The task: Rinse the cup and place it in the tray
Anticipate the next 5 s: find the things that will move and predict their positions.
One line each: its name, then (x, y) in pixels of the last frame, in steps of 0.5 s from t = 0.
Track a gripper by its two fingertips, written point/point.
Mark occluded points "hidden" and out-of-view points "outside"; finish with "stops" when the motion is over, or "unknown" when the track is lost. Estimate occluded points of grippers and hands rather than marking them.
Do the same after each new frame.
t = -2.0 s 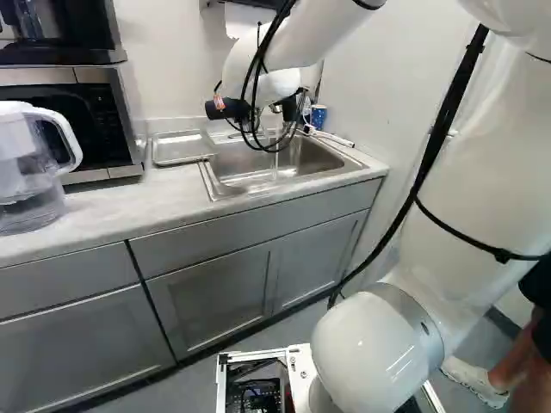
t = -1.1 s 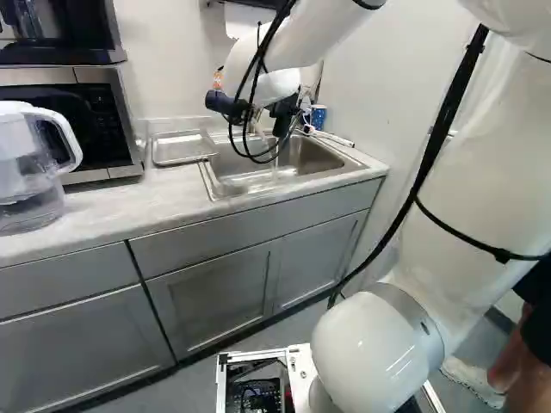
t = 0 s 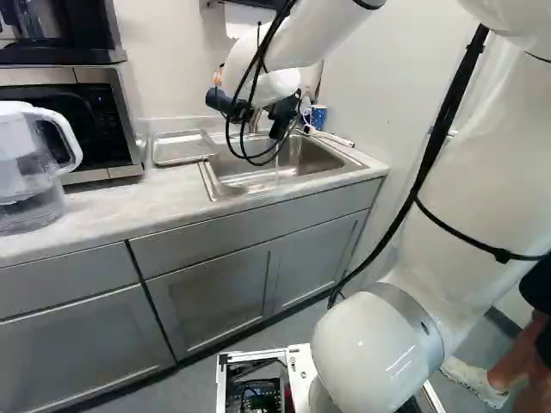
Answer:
dark blue cup: (229, 104) (228, 105) (228, 108) (229, 108) (229, 109) (230, 110) (232, 112) (232, 112) (234, 112) (225, 110) (215, 109)
black two-finger gripper: (242, 96)/(232, 119) (238, 96)/(233, 118) (236, 96)/(236, 119) (233, 95)/(238, 118) (230, 95)/(241, 115) (227, 96)/(243, 113) (225, 98)/(245, 110) (223, 101)/(246, 108) (222, 103)/(246, 104) (213, 102)/(237, 102) (203, 101)/(227, 100)

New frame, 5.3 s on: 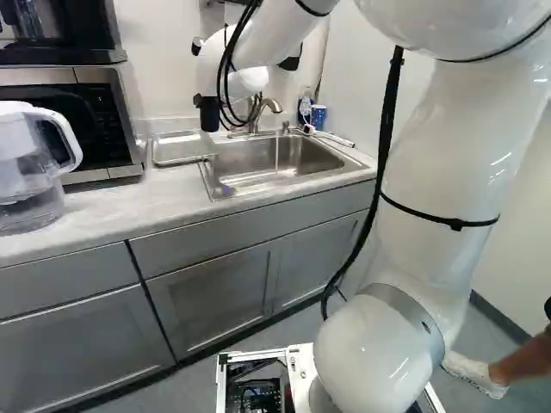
dark blue cup: (209, 108) (195, 109) (186, 114) (184, 124) (185, 131) stops
black two-finger gripper: (197, 100)/(221, 99) (182, 102)/(206, 100) (173, 108)/(198, 105) (171, 117)/(195, 114) (172, 123)/(196, 120) (170, 123)/(199, 120) (165, 123)/(205, 119) (162, 116)/(205, 112) (159, 108)/(204, 103) (158, 97)/(203, 93) (161, 86)/(207, 83)

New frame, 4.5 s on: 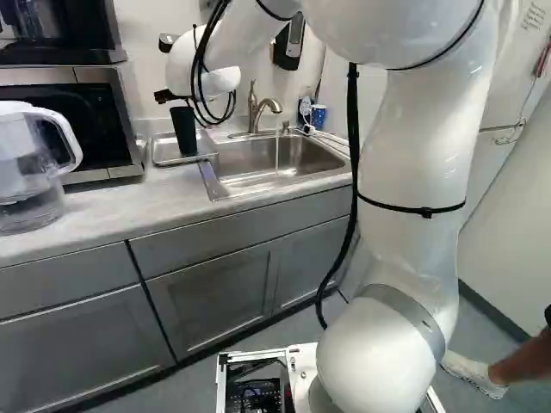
black two-finger gripper: (158, 97)/(203, 93) (161, 86)/(207, 83) (171, 85)/(217, 82) (186, 85)/(232, 82) (201, 81)/(246, 78) (211, 72)/(254, 70) (214, 71)/(256, 70) stops

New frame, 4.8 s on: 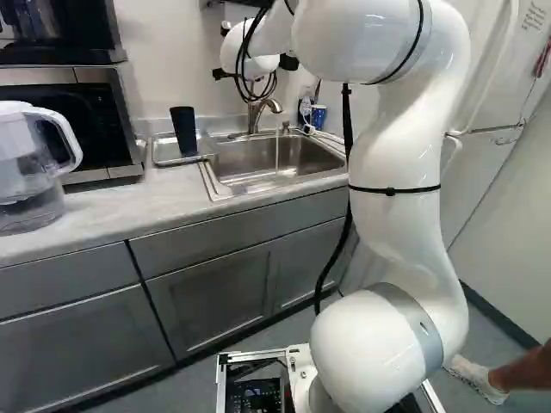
black two-finger gripper: (214, 75)/(257, 73) (215, 75)/(257, 73) (216, 74)/(257, 73) (216, 74)/(257, 73) (223, 77)/(265, 76) (230, 80)/(273, 79) (239, 86)/(283, 85) (249, 92)/(292, 92) (260, 112)/(303, 111) (266, 132)/(308, 130) (267, 139)/(308, 138)

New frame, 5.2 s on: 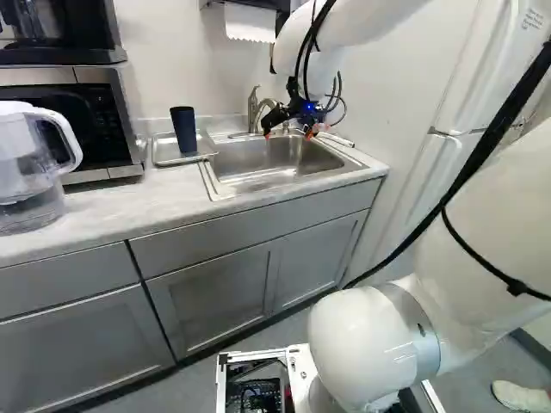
dark blue cup: (184, 131) (194, 128) (204, 124) (216, 120) (222, 116) (227, 112) stops
metal faucet handle: (254, 94) (261, 93) (268, 93) (275, 92) (278, 91) (281, 90) (281, 89) (281, 89) (281, 89) hidden hidden
black two-finger gripper: (267, 139)/(308, 139) (267, 139)/(308, 138) (267, 139)/(308, 138) (267, 139)/(308, 138) (267, 139)/(308, 138) (267, 139)/(308, 138) (267, 139)/(308, 138) (267, 140)/(308, 138) (268, 143)/(309, 141) (268, 148)/(311, 147) (270, 156)/(314, 156)

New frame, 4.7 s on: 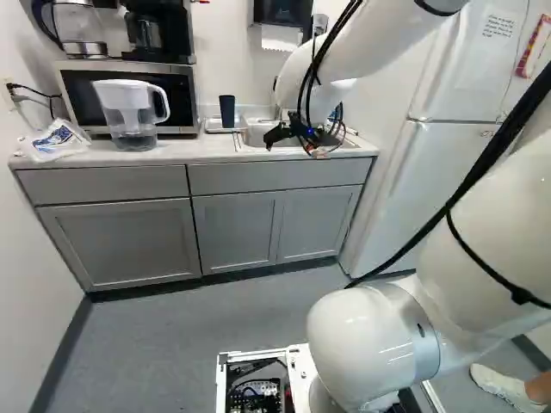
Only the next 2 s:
black two-finger gripper: (269, 151)/(312, 150) (271, 160)/(316, 160) (273, 170)/(321, 171) (275, 180)/(326, 181) (278, 188)/(330, 191)

